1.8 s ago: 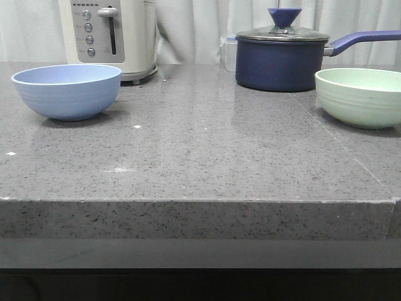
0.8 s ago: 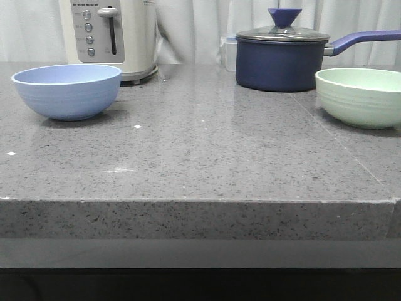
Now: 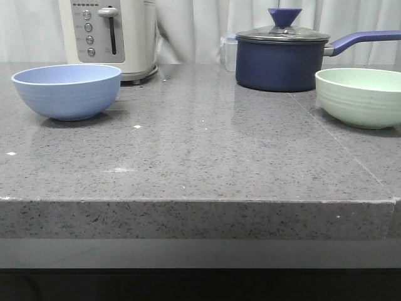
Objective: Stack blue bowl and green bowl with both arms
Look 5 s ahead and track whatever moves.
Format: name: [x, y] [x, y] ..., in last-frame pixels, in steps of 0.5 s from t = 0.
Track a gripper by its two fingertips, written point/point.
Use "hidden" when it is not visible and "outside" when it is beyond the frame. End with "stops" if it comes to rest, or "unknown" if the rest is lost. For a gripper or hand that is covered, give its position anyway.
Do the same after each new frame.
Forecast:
green bowl: [369, 98] [369, 98] [369, 98] [369, 98] [369, 98] [370, 98] [371, 97] [363, 83] [284, 68] [218, 83] [208, 99]
robot's right gripper: outside outside outside outside outside outside outside outside [330, 4]/[333, 4] [249, 50]/[251, 50] [243, 58]/[255, 60]

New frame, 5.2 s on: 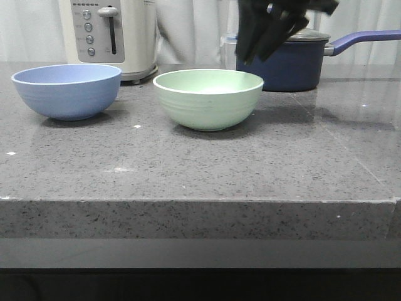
blue bowl: [67, 92] [67, 92] [67, 92] [67, 92] [67, 92] [67, 92] [67, 92] [67, 92] [67, 92] [72, 83] [109, 50]
robot's left gripper: outside outside outside outside outside outside outside outside outside/[33, 38] [14, 48]/[20, 48] outside
robot's right gripper: [244, 39]/[260, 41] [314, 8]/[333, 10] [303, 52]/[315, 52] [281, 69]/[281, 69] [279, 76]/[279, 76] stops

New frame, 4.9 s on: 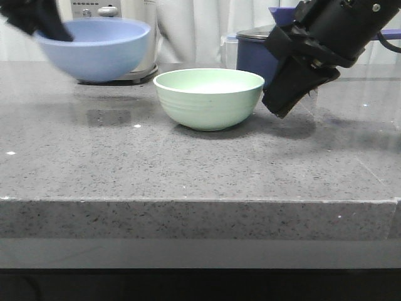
blue bowl: [93, 50] [168, 53] [212, 61] [208, 73] stops
robot's left gripper: outside outside [181, 14]/[183, 13] [176, 13]/[189, 12] outside outside outside outside outside outside outside
robot's right gripper: [279, 76]/[279, 76] [279, 76]/[279, 76] [279, 76]/[279, 76] [279, 76]/[279, 76] [279, 76]/[279, 76] [279, 76]/[279, 76] [279, 76]/[279, 76] [314, 68]/[314, 68] outside outside outside

